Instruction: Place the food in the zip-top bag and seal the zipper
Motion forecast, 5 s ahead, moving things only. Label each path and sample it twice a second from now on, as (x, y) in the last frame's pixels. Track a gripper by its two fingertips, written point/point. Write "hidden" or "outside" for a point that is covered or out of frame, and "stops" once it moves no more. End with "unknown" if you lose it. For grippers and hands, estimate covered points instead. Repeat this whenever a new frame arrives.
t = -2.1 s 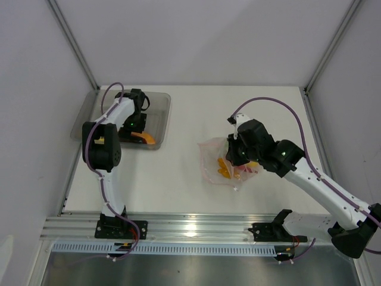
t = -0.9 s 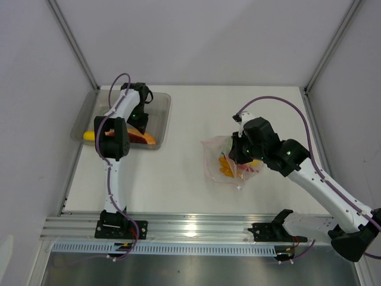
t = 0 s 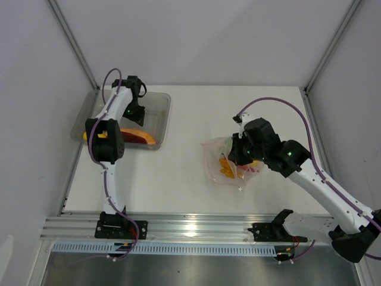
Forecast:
orange and dark red meat slab: (132, 137) (132, 137) (132, 138) (131, 138) (131, 138) (130, 138) (130, 138) (130, 125) (136, 119) (150, 119) (157, 125)
green round fruit: (229, 147) (229, 147) (228, 149) (228, 151) stops
robot's left gripper: (141, 126)/(141, 126) (141, 137)/(145, 128) (142, 146)/(148, 132) (146, 141)/(150, 126) (147, 148)/(151, 135) (144, 143)/(146, 138) (145, 139)/(145, 139) (142, 123)/(142, 123) (146, 116)/(146, 116) (157, 116)/(157, 116) (171, 124)/(171, 124)

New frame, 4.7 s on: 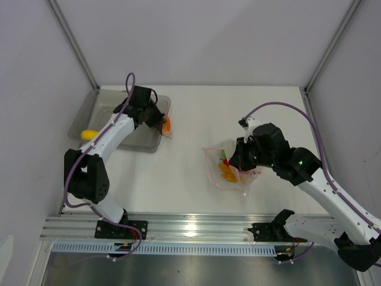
orange and dark red meat slab: (158, 123) (157, 126) (155, 129) (155, 129) (155, 129) (156, 128) (157, 128) (156, 125) (163, 133) (178, 160) (184, 169)
clear zip-top bag with pink zipper: (230, 167) (230, 168) (230, 169) (229, 169) (229, 169) (229, 169) (229, 169) (229, 169) (227, 166) (226, 160) (226, 158)
red chili pepper: (232, 165) (232, 166) (232, 166) hidden hidden hidden hidden hidden hidden (246, 162) (244, 162)
robot's left gripper: (166, 121)/(166, 121) (166, 127)/(173, 123) (149, 125)/(167, 115) (146, 129)/(165, 121) (148, 135)/(164, 131) (154, 136)/(165, 134) (159, 134)/(163, 134) (155, 130)/(159, 129) (158, 131)/(160, 131) (158, 170)/(159, 170) (165, 170)/(165, 169)
robot's right gripper: (229, 162)/(229, 162) (230, 163)/(230, 163) (228, 166)/(228, 166) (227, 166)/(227, 166) (227, 167)/(227, 167) (227, 166)/(227, 166) (227, 166)/(227, 166) (227, 166)/(227, 166) (225, 163)/(225, 163) (223, 154)/(223, 154) (220, 152)/(220, 152)

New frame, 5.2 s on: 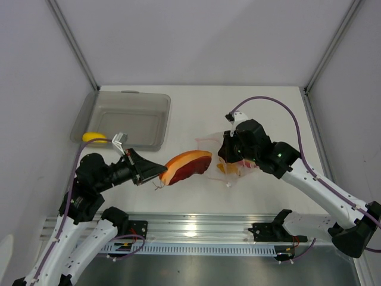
orange and dark red meat slab: (186, 167) (191, 167) (201, 158) (216, 157) (219, 160) (215, 157) (214, 164) (214, 164) (215, 165) (216, 167) (218, 167)
robot's left gripper: (167, 168)/(167, 167) (175, 165)/(175, 164) (187, 155)/(187, 155) (204, 156)/(204, 155) (209, 155)/(210, 155) (195, 148)/(212, 142) (172, 140)/(190, 138) (133, 133)/(149, 119) (108, 138)/(115, 119) (99, 134)/(104, 115) (95, 144)/(98, 127)

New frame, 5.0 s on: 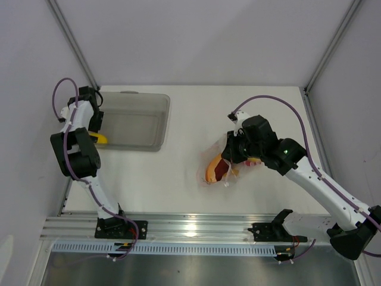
orange and dark red meat slab: (218, 167) (218, 167) (218, 167) (223, 163) (219, 163) (217, 165) (217, 168) (215, 172) (215, 178) (214, 179) (204, 178)
yellow oblong fruit: (95, 138) (97, 145) (99, 144) (141, 129) (186, 146) (213, 157) (220, 159) (245, 174) (241, 177) (236, 178) (216, 174)
clear zip-top bag with pink zipper: (226, 161) (226, 161) (227, 161) (231, 157) (229, 156) (229, 161) (231, 166) (228, 169) (224, 173) (221, 173) (207, 168)
orange knobbly food piece: (229, 171) (229, 171) (230, 171) (234, 167) (229, 168) (227, 174) (226, 179) (224, 183) (220, 187) (218, 188) (211, 187)
green round fruit: hidden hidden hidden hidden hidden hidden hidden hidden (224, 161) (220, 162) (199, 164)
red chili pepper: (246, 163) (246, 163) (247, 163) (250, 157) (248, 162) (247, 170) (249, 181) (248, 186) (242, 188) (236, 189) (214, 192)
small yellow food piece: (254, 158) (254, 158) (255, 158) (257, 153) (253, 156) (251, 163) (254, 176) (254, 181) (249, 183) (244, 184) (220, 186)
robot's left gripper: (94, 143)/(98, 126) (97, 154)/(100, 141) (100, 150)/(102, 141) (138, 132)/(145, 121) (190, 153)/(196, 153) (211, 162)/(218, 165) (206, 160)/(221, 166) (188, 149)/(207, 157) (198, 161)/(207, 165) (202, 165)/(202, 165) (188, 155)/(188, 155)
robot's right gripper: (222, 155)/(222, 155) (222, 155)/(222, 155) (223, 155)/(223, 155) (226, 149)/(226, 149) (223, 147)/(223, 147) (223, 148)/(223, 148) (225, 150)/(225, 150) (225, 155)/(225, 155) (225, 158)/(225, 158) (225, 162)/(232, 159) (225, 195)/(232, 182)

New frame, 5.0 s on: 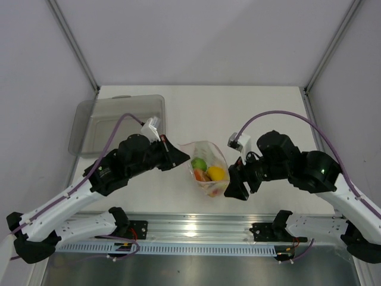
orange and dark red meat slab: (204, 178) (205, 177) (204, 179) (201, 179) (203, 187) (203, 189) (204, 187) (204, 189) (204, 189) (204, 184) (203, 182)
yellow oblong fruit: (216, 174) (213, 172) (209, 172) (210, 173) (217, 187) (220, 189) (221, 188) (220, 189) (220, 189) (219, 186) (216, 186)
clear zip-top bag with pink zipper: (207, 168) (205, 168) (202, 166) (203, 171) (207, 177) (208, 179) (208, 179) (207, 179) (206, 180) (203, 181) (198, 181)
orange knobbly food piece: (211, 187) (211, 187) (206, 185) (206, 188) (203, 195) (202, 195) (203, 194) (202, 195) (202, 195) (201, 193) (198, 193)
green round fruit: (199, 164) (196, 165) (188, 174) (192, 171) hidden hidden hidden hidden hidden (191, 187) (186, 190)
red chili pepper: (214, 192) (211, 193) (213, 189) (213, 193) (215, 205) (217, 208) (218, 206) (217, 207) (216, 207) (217, 202) (215, 199)
small yellow food piece: (220, 186) (218, 186) (218, 181) (219, 185) (222, 199) (224, 201) (224, 199) (223, 202) (223, 201) (224, 196) (222, 193)
robot's left gripper: (189, 156)/(189, 156) (190, 153)/(190, 153) (188, 154)/(188, 154) (176, 148)/(189, 161) (204, 139)/(206, 170) (223, 151)/(215, 178) (223, 162)/(214, 185) (222, 158)/(216, 181) (223, 163)/(216, 181) (215, 171)/(215, 171) (211, 168)/(211, 168)
robot's right gripper: (225, 193)/(233, 181) (224, 184)/(230, 177) (230, 168)/(230, 168) (224, 177)/(224, 177) (219, 178)/(219, 178) (218, 177)/(218, 176) (220, 174)/(220, 174) (219, 176)/(219, 176) (218, 177)/(218, 176) (219, 171)/(219, 171) (218, 168)/(222, 163)

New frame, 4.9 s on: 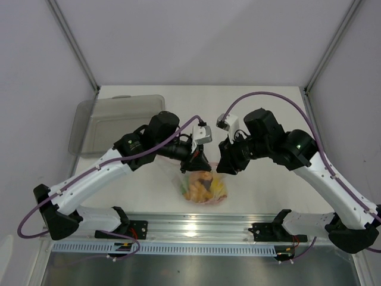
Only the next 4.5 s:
clear zip-top bag with pink zipper: (198, 181) (195, 182) (192, 183) (190, 184) (190, 184) (189, 186) (188, 189) (188, 191) stops
orange knobbly food piece: (198, 192) (197, 194) (197, 196) (197, 197) (197, 198) (196, 199) (197, 201) (198, 203) stops
green round fruit: (186, 189) (185, 193) (185, 197) (184, 199) stops
robot's left gripper: (211, 169)/(211, 169) (207, 166)/(207, 166) (206, 166)/(206, 166) (204, 167)/(204, 167) (202, 165)/(204, 169) (198, 147)/(207, 166) (209, 154)/(212, 167) (210, 161)/(211, 166) (212, 164)/(212, 167) (211, 165)/(211, 166)
robot's right gripper: (217, 169)/(222, 164) (217, 168)/(220, 164) (212, 164)/(214, 158) (213, 163)/(216, 153) (211, 164)/(211, 164) (210, 163)/(210, 163) (207, 169)/(207, 169) (206, 171)/(206, 171) stops

